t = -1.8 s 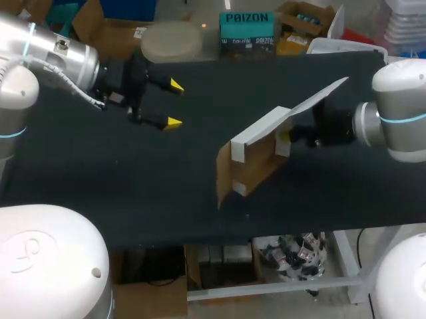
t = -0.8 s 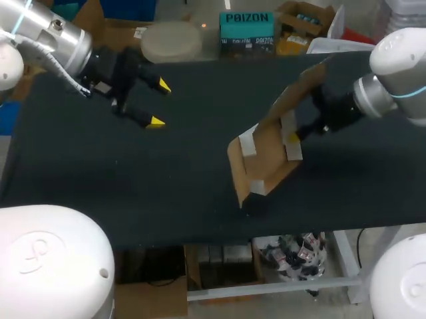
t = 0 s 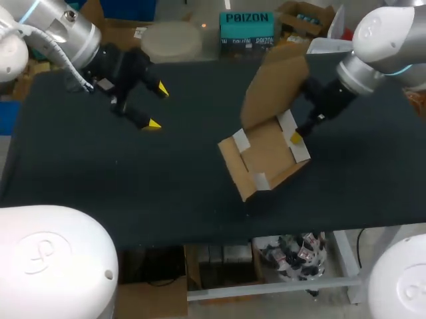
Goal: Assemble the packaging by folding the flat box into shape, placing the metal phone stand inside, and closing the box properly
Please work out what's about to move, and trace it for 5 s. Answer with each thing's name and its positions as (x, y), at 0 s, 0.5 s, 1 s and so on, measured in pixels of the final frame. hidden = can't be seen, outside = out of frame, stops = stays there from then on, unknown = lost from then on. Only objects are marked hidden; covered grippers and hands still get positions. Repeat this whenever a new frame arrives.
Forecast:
cardboard mailer box: (268, 126) (262, 124) (255, 123) (249, 123) (245, 125) (236, 132) (232, 134) stops
robot's left gripper: (158, 108) (162, 115) (158, 127) stops
robot's right gripper: (297, 138) (300, 141) (300, 145) (300, 148) (297, 152) (287, 157) (282, 160) (279, 161) (277, 160) stops

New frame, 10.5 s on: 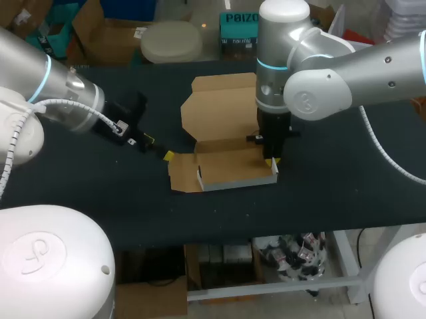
robot's left gripper: (157, 147) (151, 149) (155, 159) (162, 167) (167, 168) (172, 169) (174, 168) (182, 158) (190, 154) (197, 154) (204, 149)

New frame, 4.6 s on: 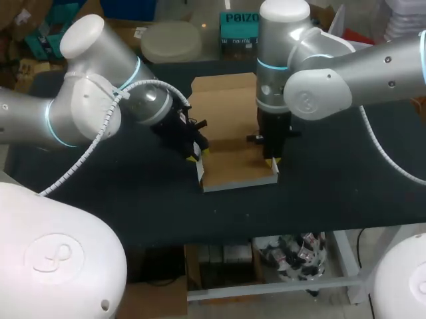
robot's left gripper: (199, 154) (201, 148) (174, 150) (157, 160) (153, 168) (153, 168) (151, 168) (155, 169) (160, 171) (167, 172) (173, 171)

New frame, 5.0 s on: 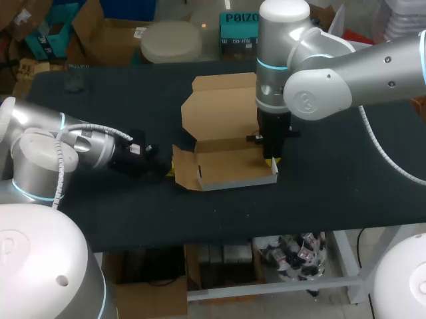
robot's left gripper: (173, 171) (175, 167) (179, 166) (183, 164) (187, 160) (191, 161) (193, 160) (194, 160) (197, 159) stops

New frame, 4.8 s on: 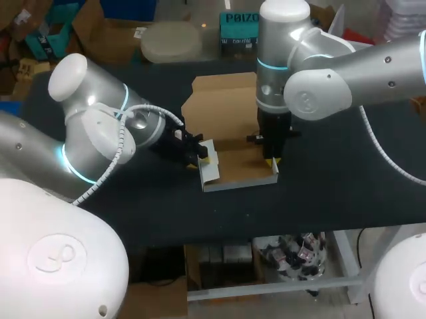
robot's right gripper: (275, 161) (274, 161) (274, 161) (274, 161) (274, 161) (274, 161) (274, 161) (274, 161) (274, 161) (272, 156) (278, 151)

